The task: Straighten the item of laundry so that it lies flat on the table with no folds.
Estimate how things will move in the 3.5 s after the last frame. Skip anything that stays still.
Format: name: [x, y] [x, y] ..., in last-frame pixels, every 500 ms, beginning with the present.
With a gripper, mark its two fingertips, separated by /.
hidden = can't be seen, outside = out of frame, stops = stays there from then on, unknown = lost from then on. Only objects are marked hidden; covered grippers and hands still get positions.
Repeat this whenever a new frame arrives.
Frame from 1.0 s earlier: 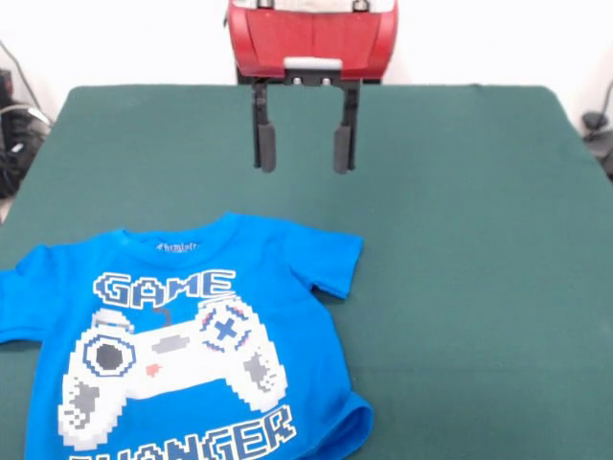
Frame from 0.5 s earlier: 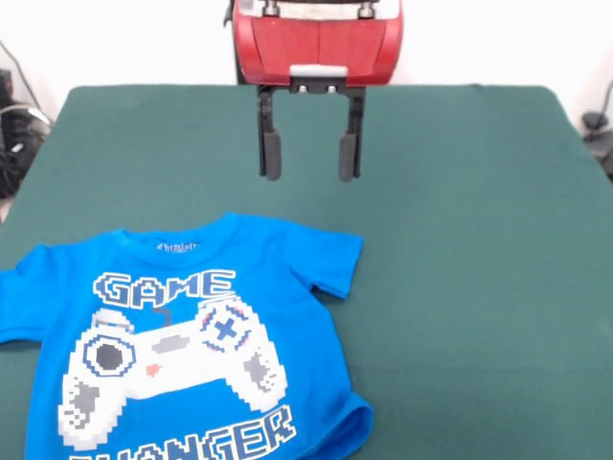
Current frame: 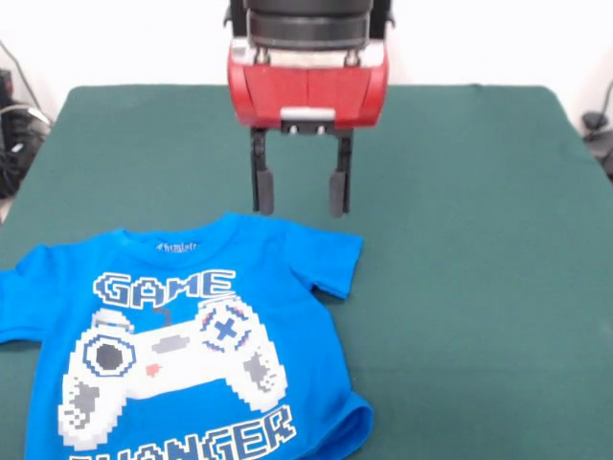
gripper: [330, 221]/[276, 219] [322, 228]/[271, 226] [314, 218]/[266, 217] [339, 212]/[294, 211] [349, 218]/[304, 219] [356, 227]/[312, 227] [378, 247]/[339, 249] [393, 252]/[356, 254]

